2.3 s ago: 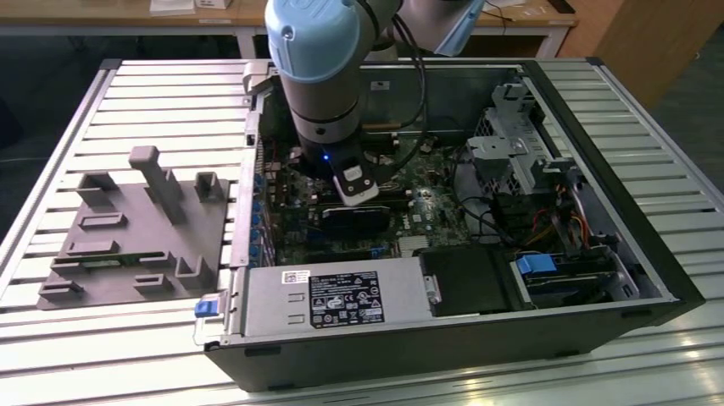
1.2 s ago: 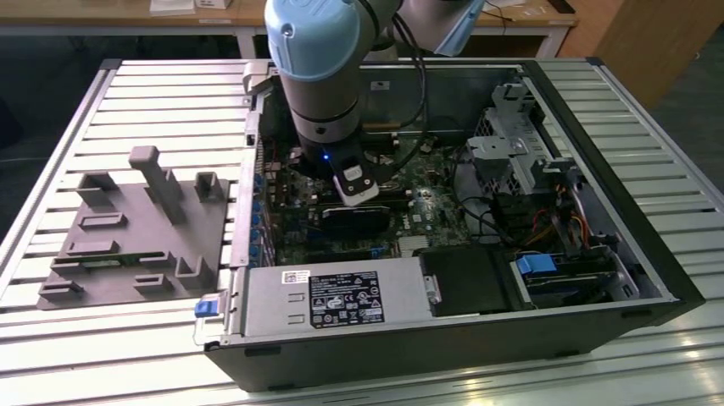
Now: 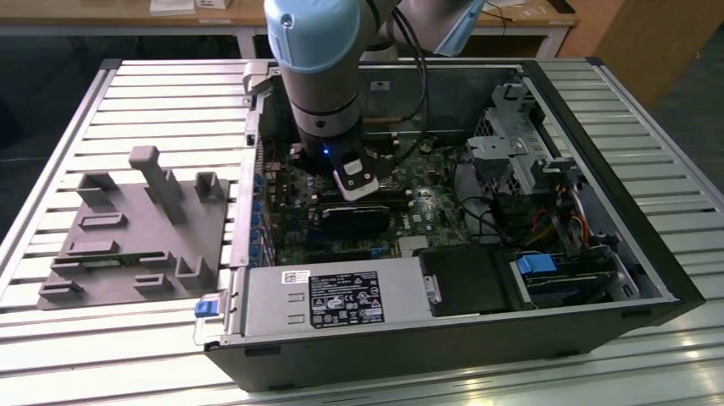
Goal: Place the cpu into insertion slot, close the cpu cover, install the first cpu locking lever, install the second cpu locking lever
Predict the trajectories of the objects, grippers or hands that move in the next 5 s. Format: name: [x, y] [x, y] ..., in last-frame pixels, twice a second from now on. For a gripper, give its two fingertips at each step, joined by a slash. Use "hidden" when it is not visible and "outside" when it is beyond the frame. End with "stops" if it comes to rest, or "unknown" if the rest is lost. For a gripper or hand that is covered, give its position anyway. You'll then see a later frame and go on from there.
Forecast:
gripper: [340, 189]/[340, 189] [340, 187]/[340, 187] [340, 188]/[340, 188] [340, 188]/[340, 188] [340, 187]/[340, 187] [340, 182]/[340, 182] [340, 176]/[340, 176] [341, 170]/[340, 170] [344, 170]/[343, 170] [348, 170]/[348, 170] [351, 168]/[350, 168]

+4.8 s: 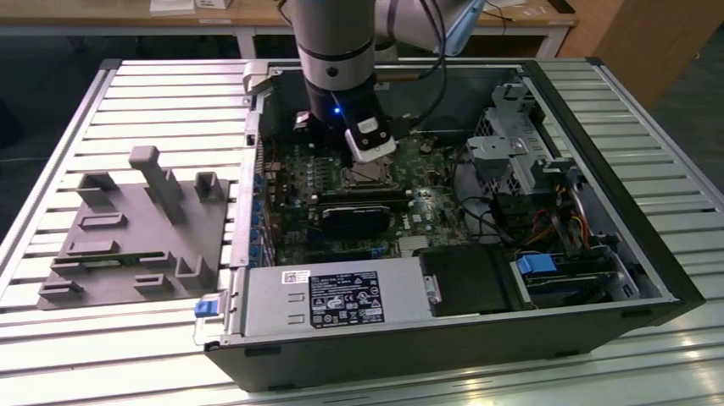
gripper: [349, 169]/[349, 169] [353, 168]/[353, 168] [355, 171]/[355, 171] [356, 173]/[356, 173] [356, 175]/[356, 175] [355, 176]/[355, 176] [355, 178]/[355, 178] [355, 181]/[355, 181] [354, 184]/[354, 184] [353, 186]/[353, 186] [351, 188]/[351, 188]

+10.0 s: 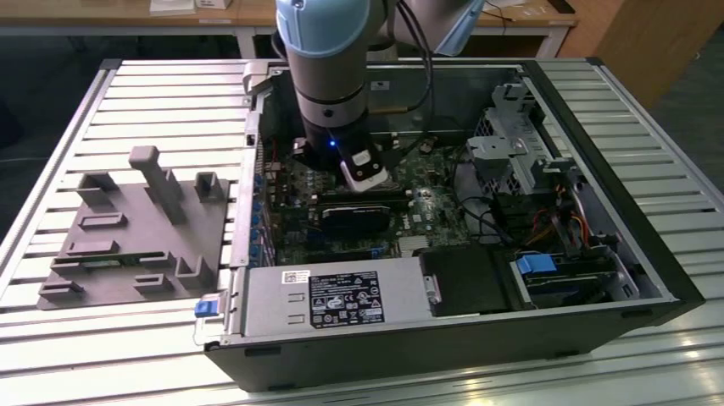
gripper: [343, 186]/[343, 186] [343, 182]/[343, 182] [343, 178]/[343, 178] [343, 173]/[343, 173] [344, 168]/[343, 168] [346, 170]/[346, 170] [354, 175]/[354, 175] [359, 178]/[359, 178] [360, 181]/[360, 181] stops

